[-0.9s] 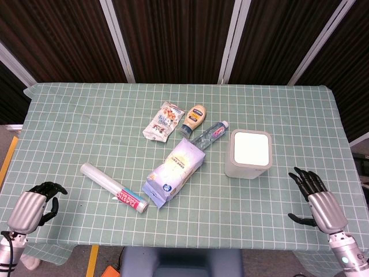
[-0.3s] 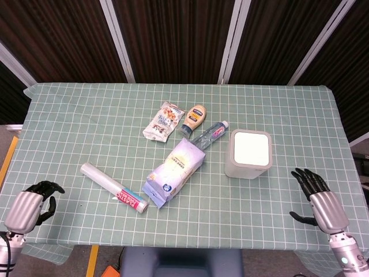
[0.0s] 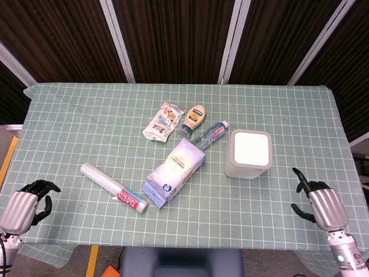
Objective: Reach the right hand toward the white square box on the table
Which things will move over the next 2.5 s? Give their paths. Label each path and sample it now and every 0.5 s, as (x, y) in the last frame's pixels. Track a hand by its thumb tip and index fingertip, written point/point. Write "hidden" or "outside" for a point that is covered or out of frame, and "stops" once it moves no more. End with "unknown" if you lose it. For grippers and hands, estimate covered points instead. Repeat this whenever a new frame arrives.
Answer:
right robot hand: (292, 205)/(293, 168) (279, 188)/(275, 157) (267, 186)/(260, 156) (266, 186)/(258, 156) (270, 184)/(264, 154) (290, 186)/(295, 151)

